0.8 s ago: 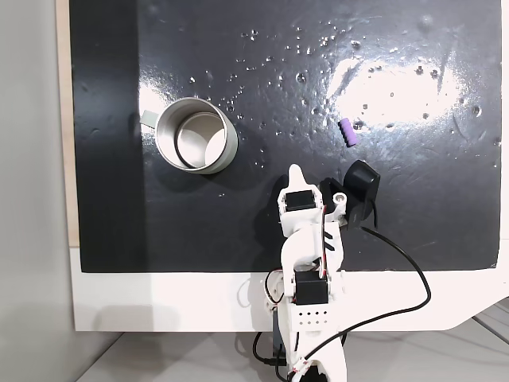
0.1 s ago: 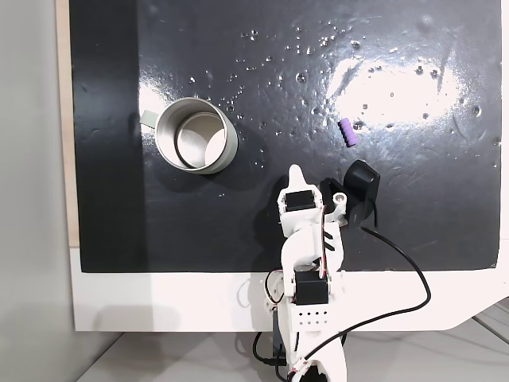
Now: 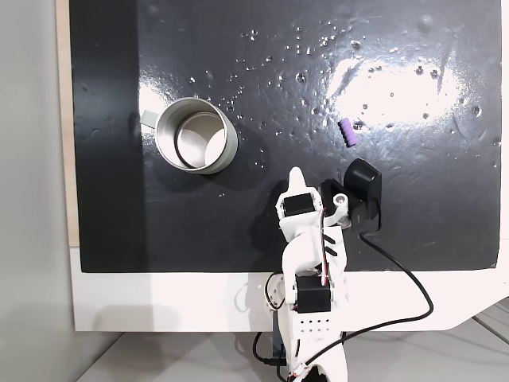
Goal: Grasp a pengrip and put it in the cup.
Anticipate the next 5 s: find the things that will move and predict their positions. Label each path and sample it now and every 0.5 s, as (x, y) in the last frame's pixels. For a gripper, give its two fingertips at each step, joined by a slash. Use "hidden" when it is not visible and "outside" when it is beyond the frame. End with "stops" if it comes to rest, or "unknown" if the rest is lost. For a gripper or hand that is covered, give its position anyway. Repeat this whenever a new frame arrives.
gripper: (304, 169)/(304, 169) (329, 152)/(329, 152) (353, 137)/(352, 135) (373, 136)/(357, 127) (367, 147)/(340, 145) (371, 134)/(343, 136) (362, 130)/(334, 133) (358, 133)/(357, 134) (360, 131)/(359, 131) (299, 139)/(298, 138) (219, 137)/(219, 136)

